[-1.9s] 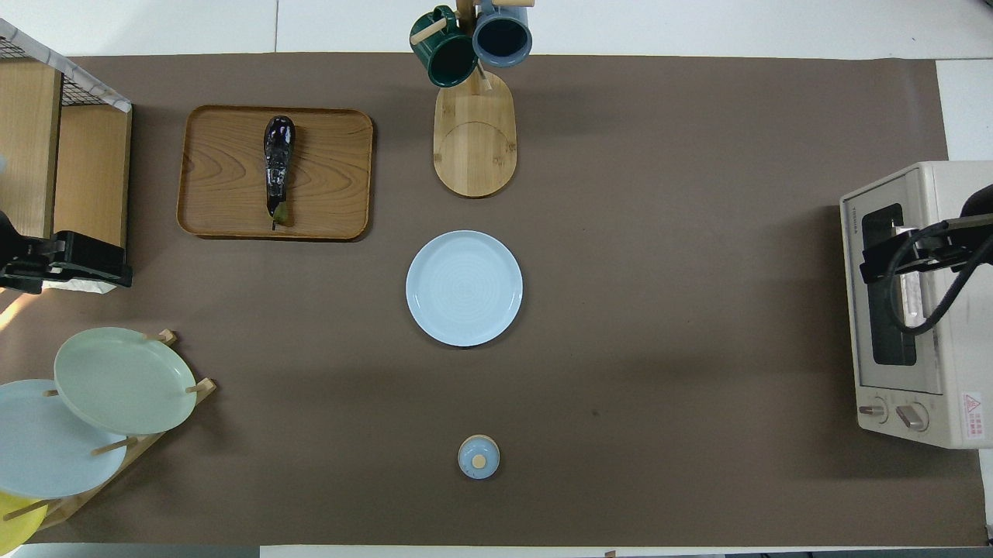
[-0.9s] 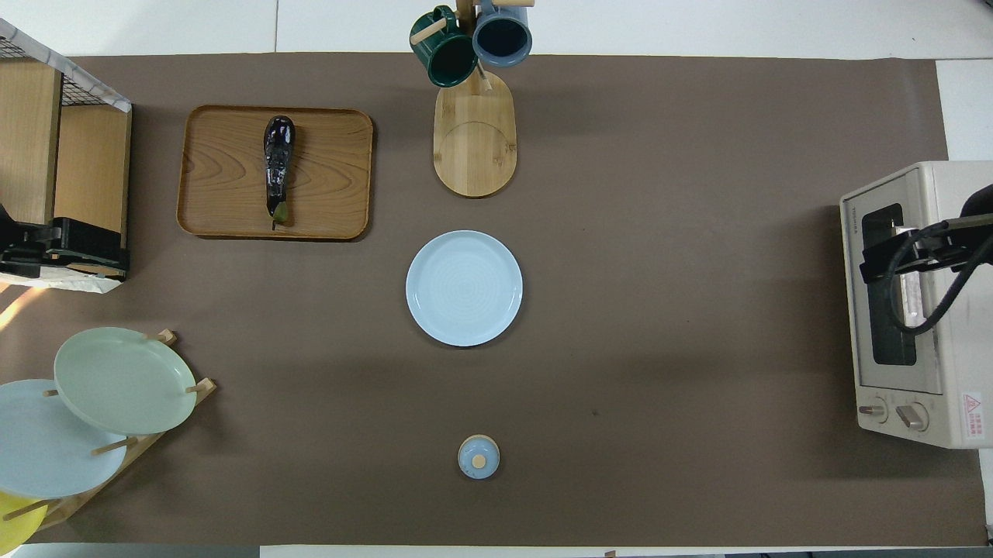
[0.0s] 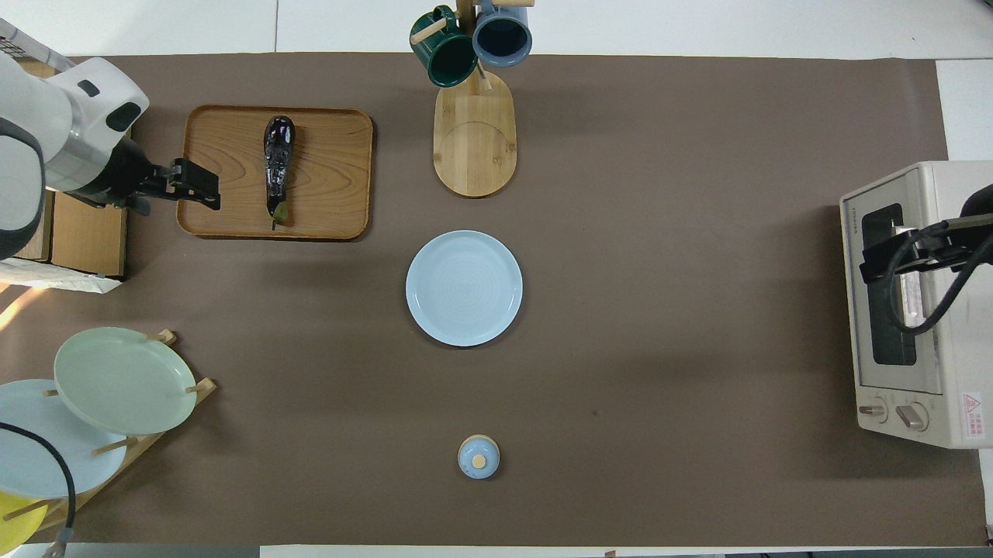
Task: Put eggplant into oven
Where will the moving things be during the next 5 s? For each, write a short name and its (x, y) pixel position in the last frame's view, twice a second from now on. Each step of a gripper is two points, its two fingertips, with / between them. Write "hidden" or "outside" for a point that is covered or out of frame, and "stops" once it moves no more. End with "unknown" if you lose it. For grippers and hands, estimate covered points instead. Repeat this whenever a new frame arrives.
dark purple eggplant: (278, 167) (278, 167) (278, 167) (278, 167) (279, 166) (278, 162) (264, 165) (371, 215) (439, 273) (463, 299) (464, 300)
toaster oven door: (891, 284) (891, 284) (891, 284) (891, 284) (891, 284) (891, 284) (891, 284) (887, 284) (848, 286) (815, 289) (805, 291)
robot's left gripper: (212, 199)/(146, 205) (274, 183)/(218, 186) (289, 176)/(237, 176) (297, 178)/(247, 176) (294, 183)/(255, 182) (282, 181)/(266, 181) (268, 181)/(249, 183) (370, 231)/(350, 233) (463, 299)/(444, 300) (471, 314)/(453, 315) (478, 312)/(443, 315)
robot's right gripper: (952, 262)/(869, 273) (952, 262)/(869, 273) (952, 262)/(869, 273) (952, 262)/(869, 273) (950, 261)/(870, 271) (907, 262)/(883, 265) (910, 279)/(909, 279) (900, 278)/(899, 278) (815, 280)/(814, 280) (757, 278)/(756, 278) (739, 274)/(739, 274)

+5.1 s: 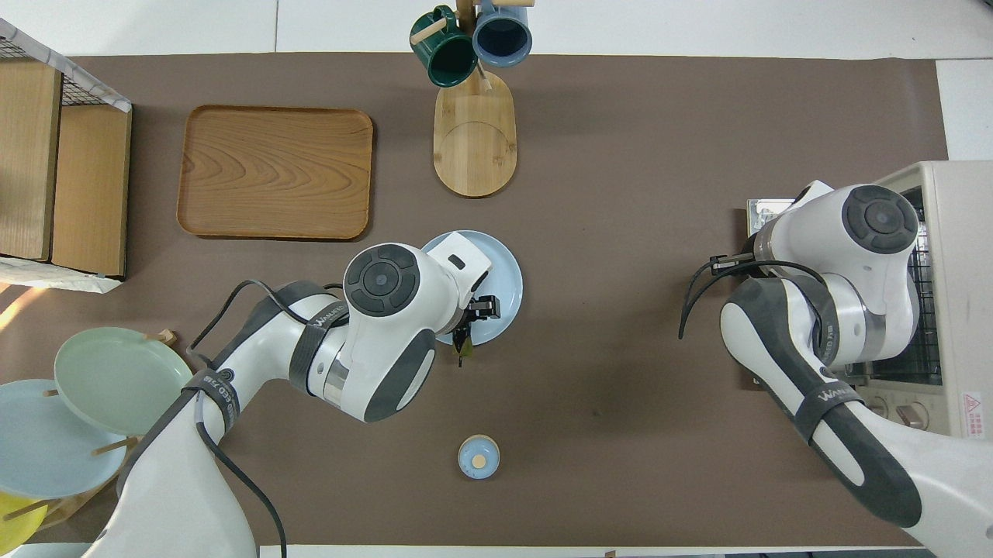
dark purple eggplant: (464, 299) (464, 299) (464, 299) (464, 299) (464, 299) (459, 299) (508, 292) (633, 271) (777, 274) hidden hidden
light blue plate: (464, 287) (464, 287) (464, 287) (464, 287) (464, 287) (463, 287) (496, 281) (622, 267) hidden hidden (892, 278)
robot's left gripper: (481, 309)/(434, 313) (412, 249)/(353, 260) (290, 200)/(226, 213) (187, 203)/(115, 216) (163, 253)/(81, 264) (161, 284)/(78, 290) (141, 280)/(57, 284) (124, 276)/(39, 282) (114, 273)/(30, 280) stops
robot's right gripper: (730, 269)/(730, 269) (706, 252)/(663, 258) (560, 267)/(497, 273) (441, 281)/(382, 287) (429, 291)/(382, 299) (426, 297)/(400, 302) (438, 292)/(436, 293) (552, 267)/(551, 267) (687, 280)/(685, 280) (804, 284)/(802, 284) (835, 289)/(833, 289)

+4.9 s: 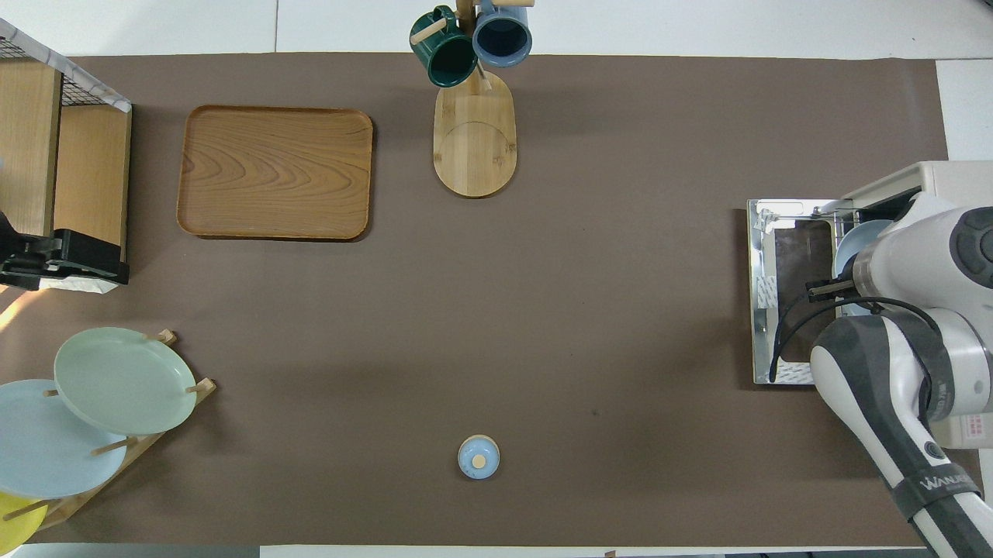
toaster oven door: (804, 291) (804, 291) (804, 291) (804, 291) (804, 291) (804, 291) (804, 291) (807, 290) (827, 286) (869, 284) (891, 284)
robot's right gripper: (837, 288)/(835, 288) (843, 292)/(833, 294) (831, 280)/(809, 284) (737, 269)/(736, 269) (725, 288)/(724, 288) (732, 292)/(732, 292) (743, 292)/(742, 292) (746, 292)/(746, 292) (783, 272)/(783, 272) (860, 265)/(860, 266) (916, 263)/(914, 263)

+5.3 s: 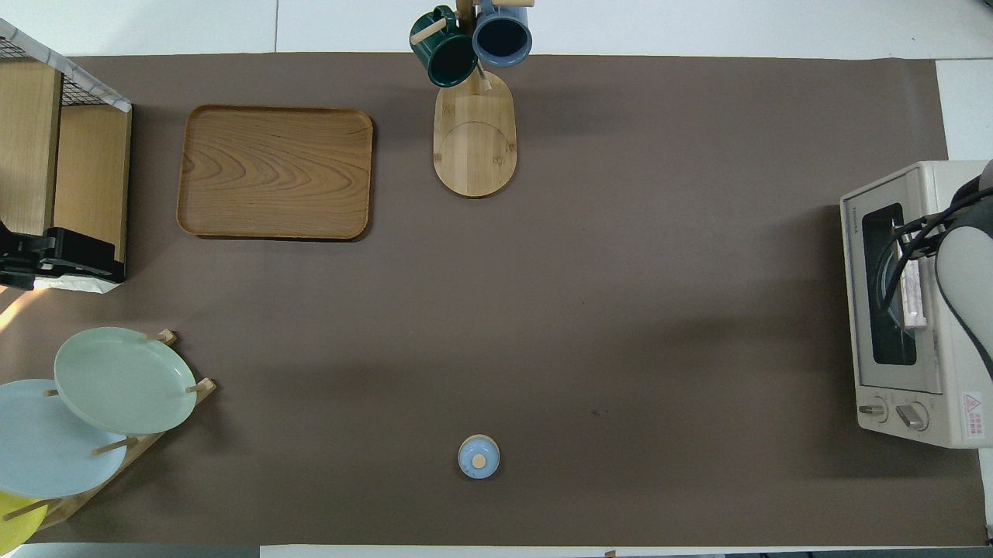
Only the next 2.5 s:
robot's right gripper: (926, 248)/(913, 250) (911, 235)/(841, 252) (913, 235)/(836, 254) (919, 236)/(841, 254) (937, 240)/(855, 255) (945, 243)/(861, 255)

